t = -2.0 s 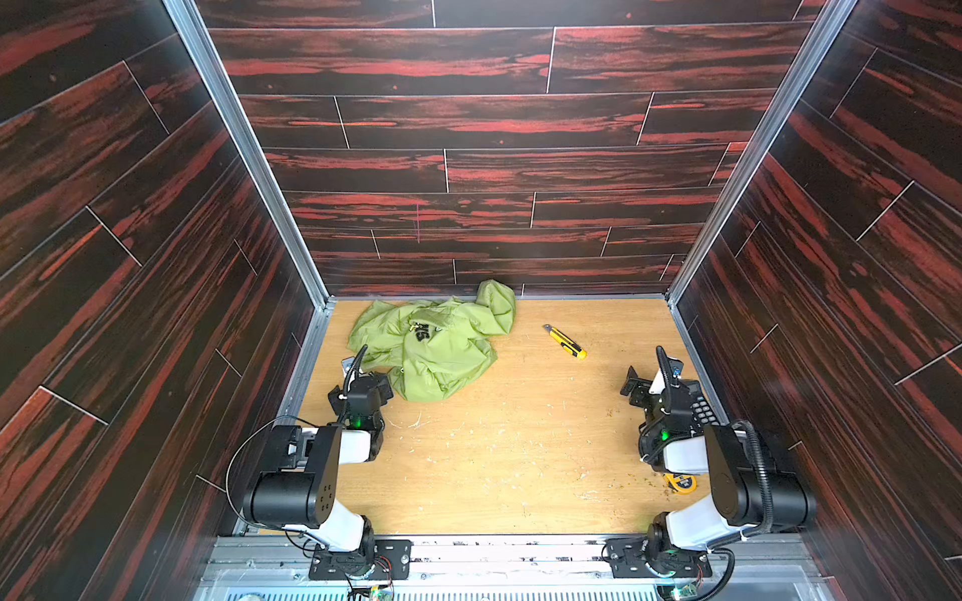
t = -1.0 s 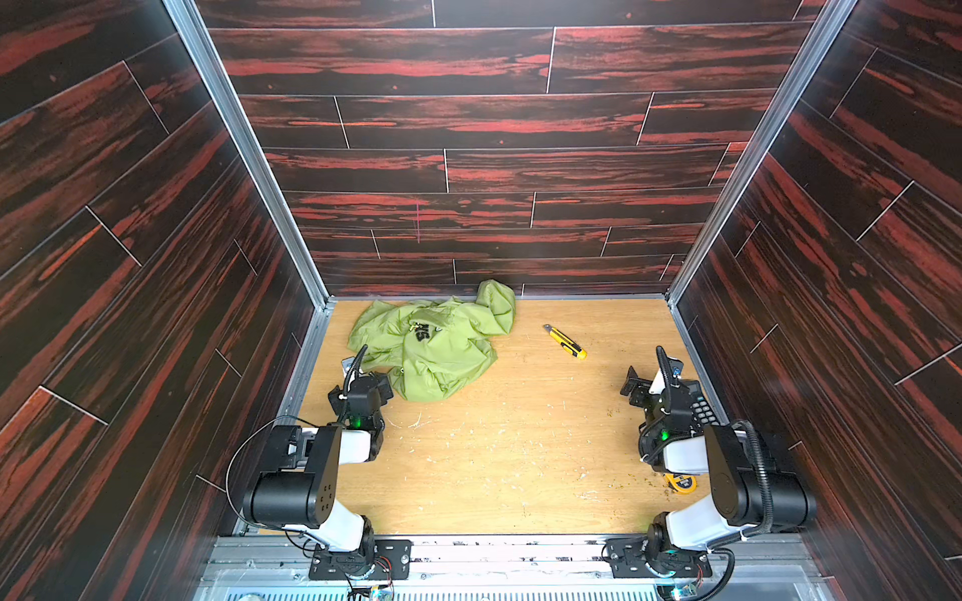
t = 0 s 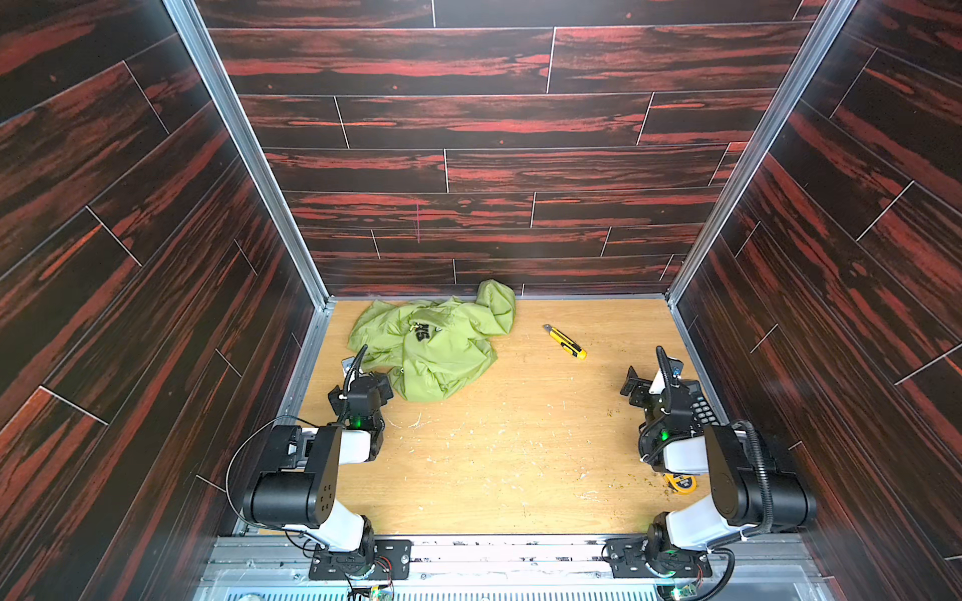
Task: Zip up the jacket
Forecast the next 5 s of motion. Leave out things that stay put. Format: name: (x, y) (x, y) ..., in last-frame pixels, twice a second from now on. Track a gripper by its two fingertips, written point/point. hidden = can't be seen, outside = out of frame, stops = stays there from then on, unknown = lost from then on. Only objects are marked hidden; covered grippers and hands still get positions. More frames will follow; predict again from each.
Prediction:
green hooded jacket: (433, 341) (433, 341) (433, 341) (433, 341) (433, 341) (433, 341) (439, 341) (473, 354) (484, 375) stops
robot's left gripper: (339, 387)/(375, 374) (339, 387)/(375, 374) (339, 387)/(374, 375) (324, 362)/(363, 347) (344, 343)/(374, 319) (390, 363)/(413, 343) (424, 364)/(430, 360) (478, 336)/(485, 333) (463, 367)/(484, 362) (433, 429)/(455, 420) (461, 409)/(462, 409)
robot's right gripper: (631, 368)/(667, 376) (631, 368)/(667, 376) (631, 368)/(667, 376) (653, 341)/(691, 354) (663, 333)/(697, 356) (664, 322)/(700, 344) (651, 332)/(669, 346) (602, 342)/(621, 355) (545, 368)/(570, 376) (519, 398)/(546, 401) (530, 392)/(532, 392)

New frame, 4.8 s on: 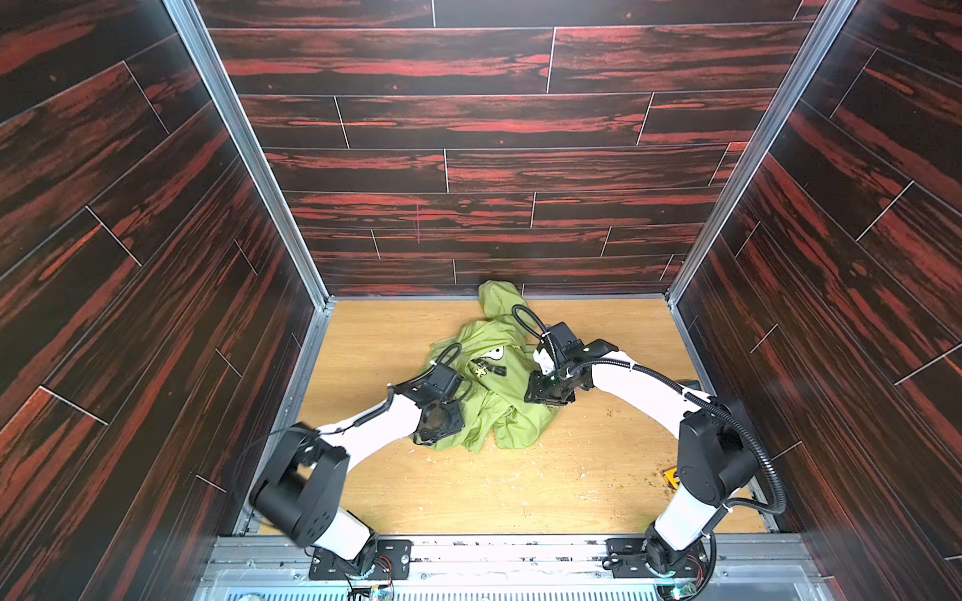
green hooded jacket: (489, 380) (495, 374) (502, 340) (466, 316) (478, 326) (479, 373) stops
robot's left gripper: (448, 430)/(457, 427) (467, 345)/(468, 345) (447, 267)/(448, 267) (370, 227)/(370, 226) (329, 227)/(330, 226) (394, 248)/(395, 247) (372, 264)/(394, 250) (402, 326)/(421, 310) (448, 357)/(465, 344) (432, 373)/(450, 359) (428, 366)/(444, 353)
robot's right gripper: (526, 400)/(539, 401) (534, 366)/(535, 366) (558, 291)/(558, 292) (566, 265)/(566, 265) (592, 259)/(592, 259) (556, 321)/(556, 321) (568, 295)/(583, 309) (570, 362)/(587, 376) (565, 413)/(583, 427) (558, 420)/(565, 427) (559, 408)/(559, 409)

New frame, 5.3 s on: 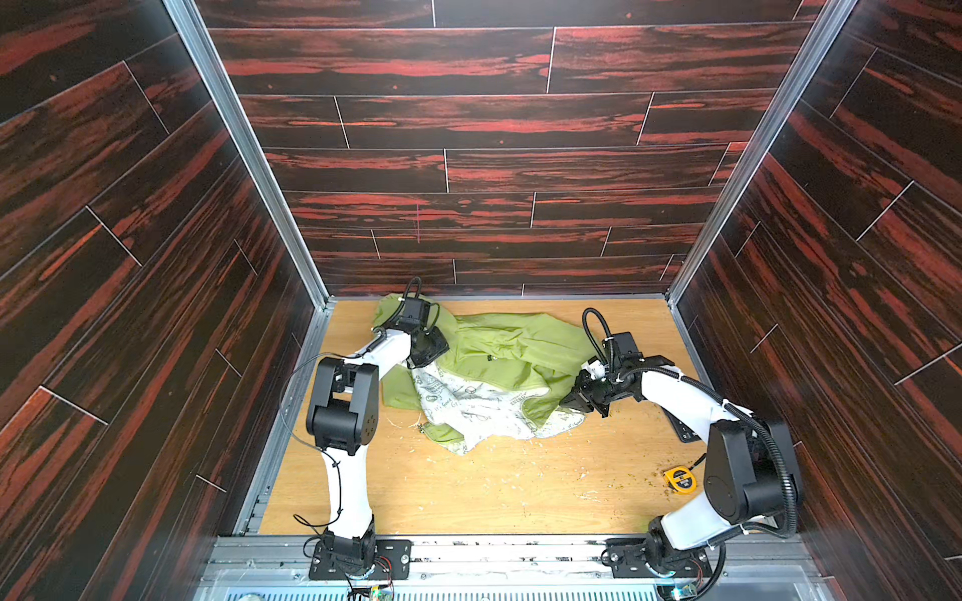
green hooded jacket: (481, 373) (481, 373) (480, 373) (477, 377) (476, 379) (476, 380) (476, 380) (476, 380) (476, 380) (473, 382) (467, 389)
robot's left gripper: (436, 355)/(447, 347) (443, 340)/(444, 339) (428, 288)/(429, 288) (432, 273)/(432, 272) (427, 295)/(437, 283) (392, 318)/(408, 302) (373, 409)/(386, 388) (377, 378)/(386, 361) (387, 364)/(388, 362) (367, 334)/(368, 333) (374, 300)/(374, 299)
robot's right gripper: (560, 404)/(560, 404) (567, 401)/(567, 401) (582, 394)/(582, 394) (570, 440)/(570, 440) (558, 452)/(567, 460) (546, 409)/(566, 415) (453, 427)/(475, 417) (461, 413)/(462, 412) (470, 402)/(471, 402) (471, 405)/(471, 405) (482, 397)/(482, 397)

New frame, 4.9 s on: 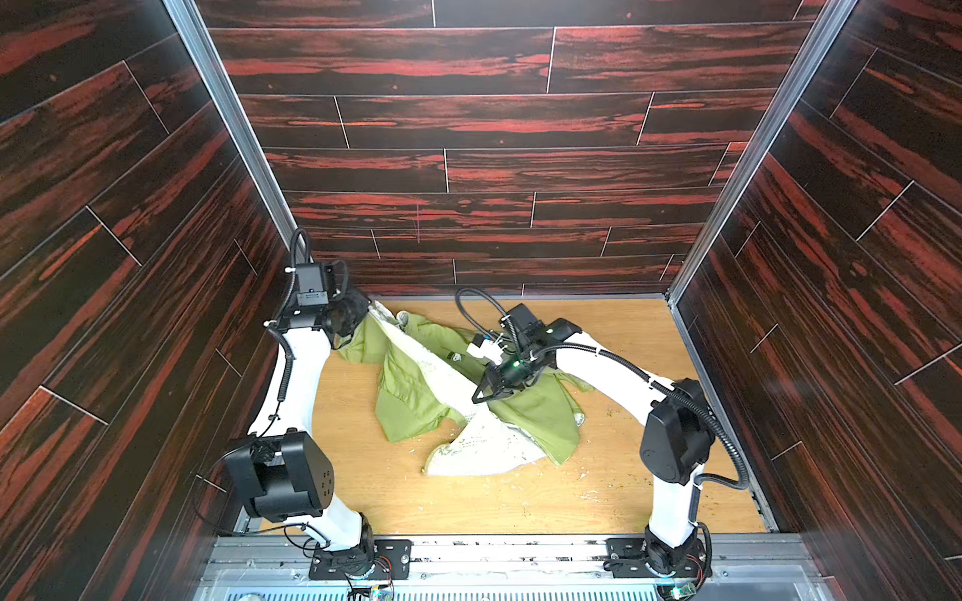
robot's left gripper: (365, 305)/(366, 304) (412, 305)/(413, 304) (412, 306)/(422, 296) (378, 327)/(391, 314) (373, 368)/(387, 354) (385, 376)/(400, 360) (390, 393)/(405, 378) (398, 404)/(410, 391) (399, 406)/(409, 395) (397, 410)/(405, 401) (395, 406)/(401, 399)
robot's right gripper: (474, 401)/(474, 401) (516, 379)/(527, 384) (473, 404)/(492, 399) (475, 428)/(500, 418) (494, 385)/(529, 374) (480, 385)/(510, 382) (449, 426)/(475, 426) (450, 437)/(473, 439) (449, 443)/(474, 444) (455, 450)/(471, 450) (467, 453)/(467, 453)

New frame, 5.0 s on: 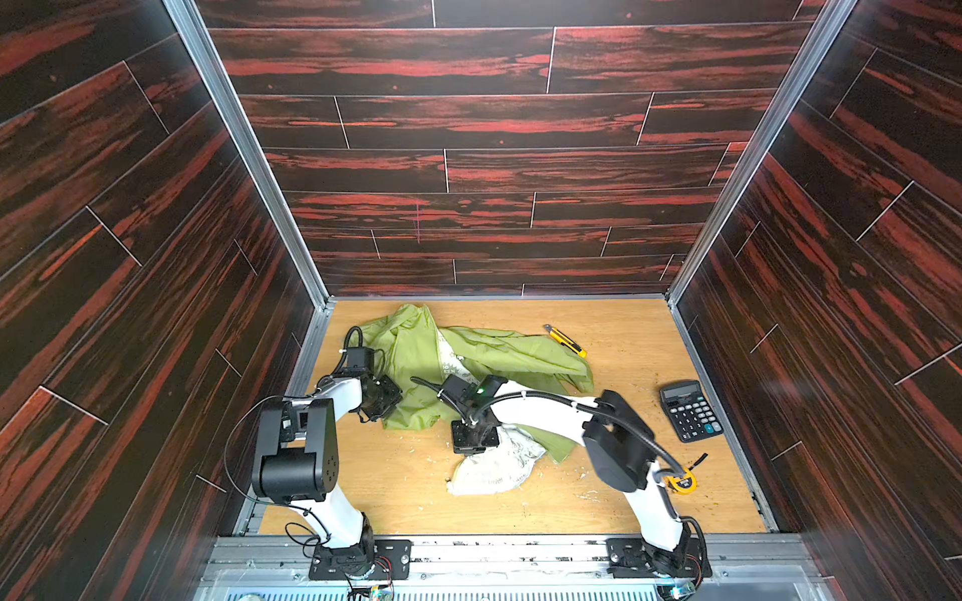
green hooded jacket: (469, 394) (461, 386) (458, 388) (458, 388) (458, 388) (458, 388) (451, 388) stops
robot's left gripper: (395, 406)/(401, 399) (379, 395)/(384, 389) (372, 397)/(379, 390) (364, 384)/(375, 370) (396, 384)/(408, 371) (403, 394)/(411, 385) (389, 392)/(396, 383) (382, 384)/(393, 373) (371, 390)/(385, 373) (373, 421)/(389, 402) (382, 406)/(385, 403)
robot's right gripper: (467, 453)/(467, 453) (483, 423)/(484, 423) (509, 425)/(512, 428) (506, 420)/(522, 429) (499, 448)/(521, 446) (517, 444)/(519, 444) (495, 442)/(496, 442) (488, 437)/(500, 439) (491, 373)/(514, 371) (484, 364)/(506, 357) (502, 358)/(503, 358)

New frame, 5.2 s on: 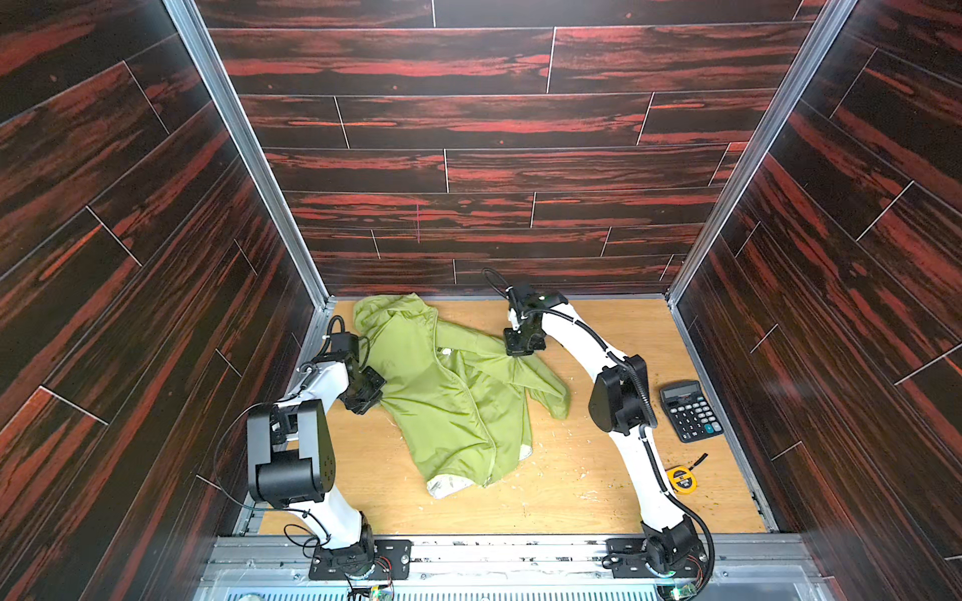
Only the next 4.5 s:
robot's left gripper: (379, 399)/(379, 398) (364, 399)/(364, 398) (356, 397)/(356, 397) (342, 388)/(357, 372) (384, 372)/(400, 359) (388, 347)/(403, 335) (400, 327)/(417, 320) (420, 328)/(422, 328) (405, 323)/(406, 323) (382, 317)/(383, 317)
robot's right gripper: (515, 354)/(515, 354) (551, 330)/(551, 330) (562, 333)/(562, 333) (551, 326)/(568, 331) (505, 372)/(524, 376) (499, 382)/(518, 388) (499, 386)/(513, 392) (501, 386)/(503, 387) (508, 395)/(508, 395) (525, 383)/(525, 383)

